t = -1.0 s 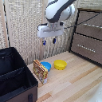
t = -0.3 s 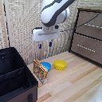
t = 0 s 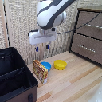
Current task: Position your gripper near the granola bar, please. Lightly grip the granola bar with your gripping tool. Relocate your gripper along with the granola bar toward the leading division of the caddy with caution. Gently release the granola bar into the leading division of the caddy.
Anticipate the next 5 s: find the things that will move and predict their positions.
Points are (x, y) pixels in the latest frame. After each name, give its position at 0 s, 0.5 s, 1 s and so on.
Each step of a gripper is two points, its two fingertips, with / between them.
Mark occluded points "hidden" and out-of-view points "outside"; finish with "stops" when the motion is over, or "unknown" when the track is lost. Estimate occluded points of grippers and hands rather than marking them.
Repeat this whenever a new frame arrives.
granola bar box: (40, 71) (40, 71) (40, 71) (40, 71) (40, 71) (40, 72) (40, 72) (42, 66) (44, 57) (45, 47) (46, 37)
gripper: (47, 48)/(38, 50) (44, 55)/(35, 57) (45, 58)/(35, 60) (42, 64)/(33, 67) (43, 66)/(34, 68) (43, 67)/(35, 69) (41, 68)/(38, 69) (42, 62)/(40, 63) (44, 53)/(41, 53) (45, 42)/(42, 43) (47, 33)/(43, 33)

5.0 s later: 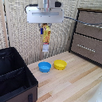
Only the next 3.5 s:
granola bar box: (46, 37) (39, 39) (31, 44) (24, 54) (18, 66) (12, 78) (11, 88) (11, 93)
gripper: (47, 33)/(43, 33) (44, 33)/(40, 32) (36, 38)/(32, 37) (27, 46)/(24, 45) (20, 54)/(17, 53) (15, 69)/(12, 68) (13, 72)/(10, 70) (18, 63)/(9, 58)

